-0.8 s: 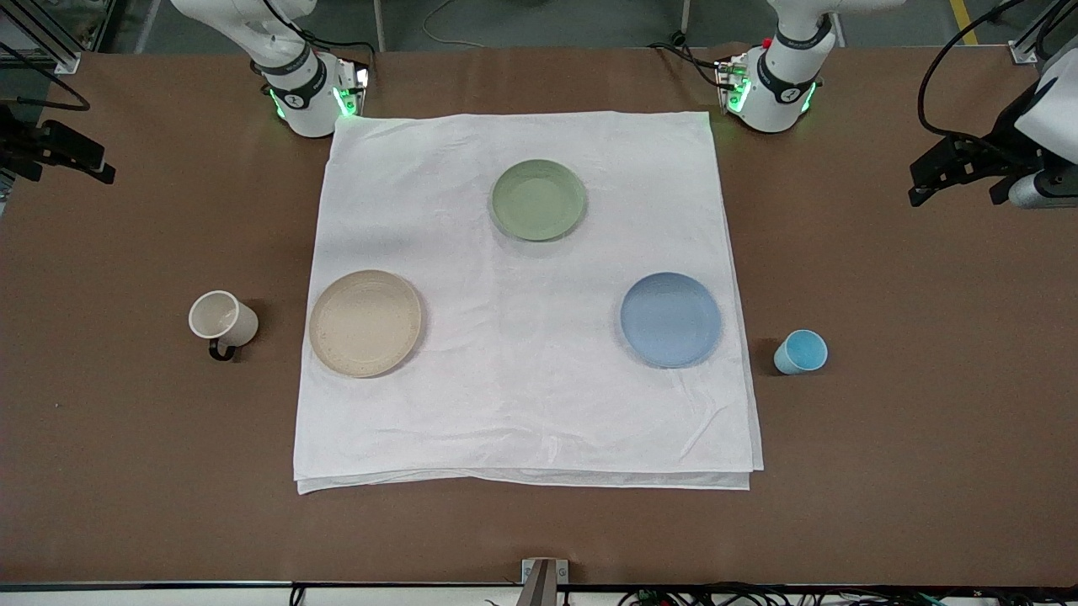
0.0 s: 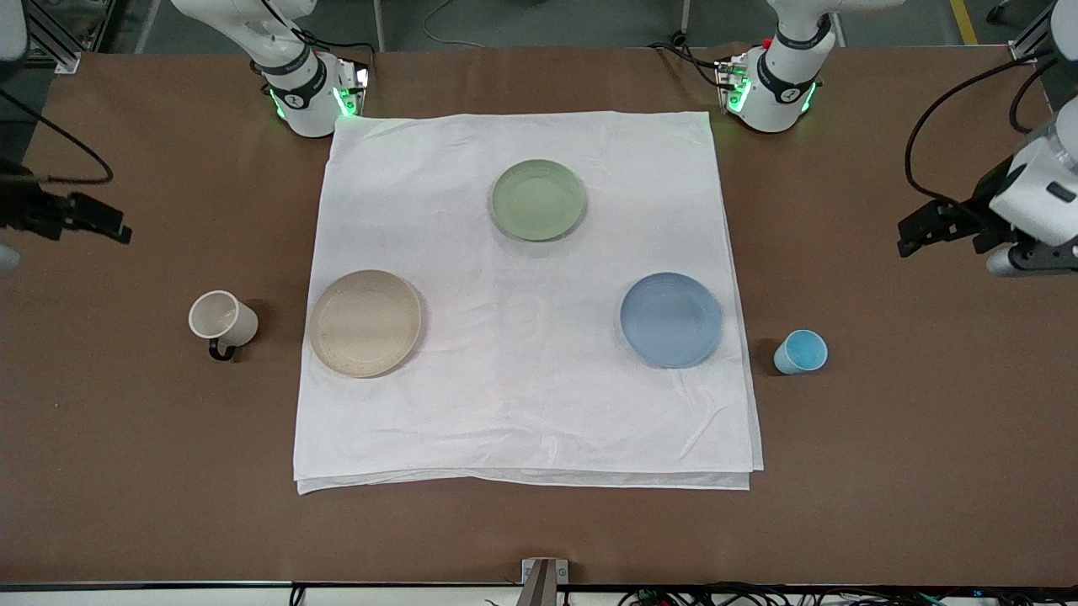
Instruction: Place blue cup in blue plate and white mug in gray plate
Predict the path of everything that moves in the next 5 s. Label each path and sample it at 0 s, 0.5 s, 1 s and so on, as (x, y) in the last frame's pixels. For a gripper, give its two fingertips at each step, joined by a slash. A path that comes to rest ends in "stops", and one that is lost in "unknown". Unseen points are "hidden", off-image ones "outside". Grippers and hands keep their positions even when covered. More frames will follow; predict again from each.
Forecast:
white mug with black handle: (222, 322) (224, 320) (225, 319) (232, 314) (297, 306) (349, 300) stops
blue cup: (800, 352) (800, 352) (800, 352) (800, 352) (771, 332) (728, 313) (686, 310) stops
robot's left gripper: (901, 254)/(970, 251) (845, 316)/(900, 312) (818, 352)/(859, 348) (809, 358)/(833, 356) (810, 352)/(811, 352) (740, 311)/(742, 311) (692, 311)/(698, 310) (713, 325)/(754, 316) (846, 293)/(912, 280) (924, 224)/(1002, 219) (927, 213)/(1003, 209)
robot's right gripper: (64, 235)/(127, 238) (149, 348)/(199, 352) (206, 345)/(244, 349) (226, 340)/(234, 341) (273, 328)/(278, 328) (346, 325)/(351, 326) (322, 331)/(356, 339) (175, 295)/(231, 298) (97, 271)/(156, 276) (86, 243)/(148, 247) (80, 209)/(142, 211)

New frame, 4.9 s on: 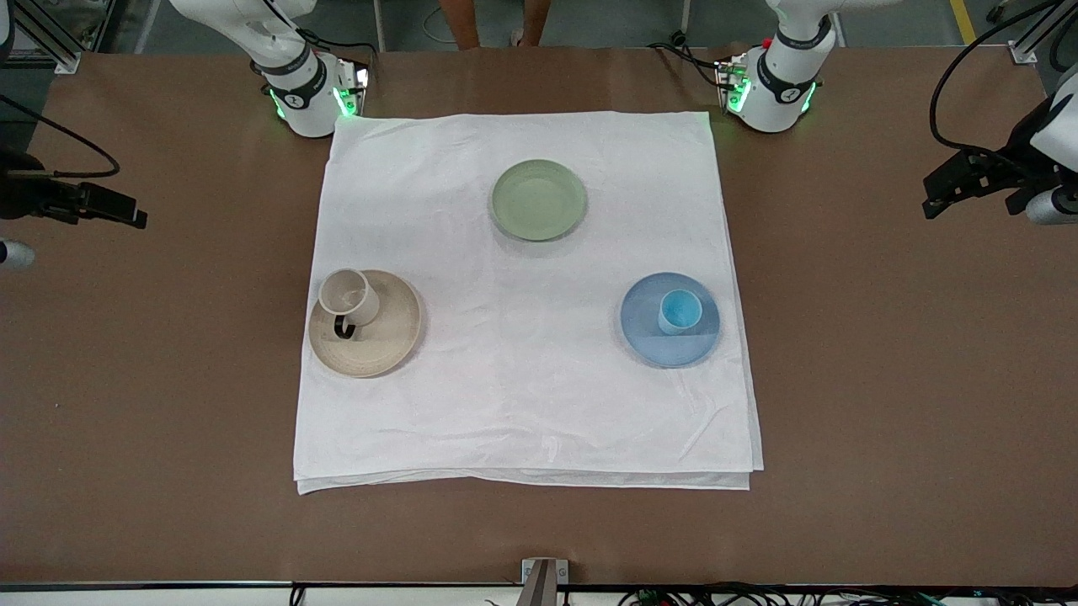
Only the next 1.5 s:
robot's right gripper: (81, 219)/(143, 222) (80, 182)/(144, 181) stops

